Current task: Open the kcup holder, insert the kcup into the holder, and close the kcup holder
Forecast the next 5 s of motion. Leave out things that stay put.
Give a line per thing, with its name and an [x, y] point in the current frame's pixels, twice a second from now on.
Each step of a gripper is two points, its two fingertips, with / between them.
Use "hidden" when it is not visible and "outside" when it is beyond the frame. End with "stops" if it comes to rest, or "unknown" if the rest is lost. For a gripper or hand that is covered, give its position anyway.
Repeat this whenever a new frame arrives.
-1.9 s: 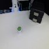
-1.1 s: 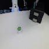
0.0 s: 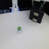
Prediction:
black K-cup holder drawer with silver handle: [37, 13] [37, 13] [37, 13] [37, 13] [37, 13] [37, 13] [36, 15] [36, 16] [36, 17] [35, 19] [35, 19]
robot gripper with teal fingertips: [33, 7]/[40, 9] [34, 10]/[41, 12] [34, 13]/[40, 15] [33, 14]/[39, 16] [34, 15]/[39, 16] [34, 15]/[38, 16] [33, 16]/[38, 18] [32, 19]/[38, 20] [32, 21]/[37, 23] [31, 23]/[37, 25] [30, 23]/[37, 26]

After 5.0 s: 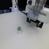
white K-cup with green lid: [20, 30] [20, 30] [20, 30] [20, 30] [20, 30] [20, 30] [20, 30] [20, 30] [20, 30] [22, 25] [27, 18]
robot gripper with teal fingertips: [30, 23]/[37, 26] [29, 21]/[36, 25] [28, 19]/[34, 24] [26, 19]/[29, 26] [23, 20]/[25, 27] [20, 23]/[21, 30] [19, 26]/[20, 33] [19, 28]/[20, 34] [20, 29]/[20, 32] [22, 23]/[23, 27] [26, 16]/[28, 20]

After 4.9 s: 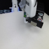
white K-cup with green lid: [26, 19] [30, 16] [34, 13] [35, 13] [36, 13] [36, 13] [36, 12] [36, 14] [36, 16] [36, 16] [36, 16]
robot gripper with teal fingertips: [25, 16]/[27, 20] [29, 14]/[31, 16] [33, 11]/[36, 13] [34, 11]/[37, 12] [34, 12]/[38, 13] [34, 12]/[38, 13] [35, 11]/[38, 12] [34, 12]/[38, 14] [34, 14]/[38, 15] [34, 13]/[39, 15] [33, 12]/[40, 14]

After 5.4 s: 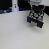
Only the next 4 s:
black K-cup holder drawer with silver handle: [35, 19] [35, 19] [35, 19] [35, 19] [35, 19] [36, 17] [36, 16] [37, 14] [37, 13]
robot gripper with teal fingertips: [32, 11]/[41, 13] [30, 15]/[38, 18] [30, 19]/[38, 21] [30, 22]/[38, 24] [30, 26]/[38, 27] [32, 24]/[38, 24] [34, 22]/[40, 22] [35, 18]/[40, 18] [35, 16]/[39, 15]

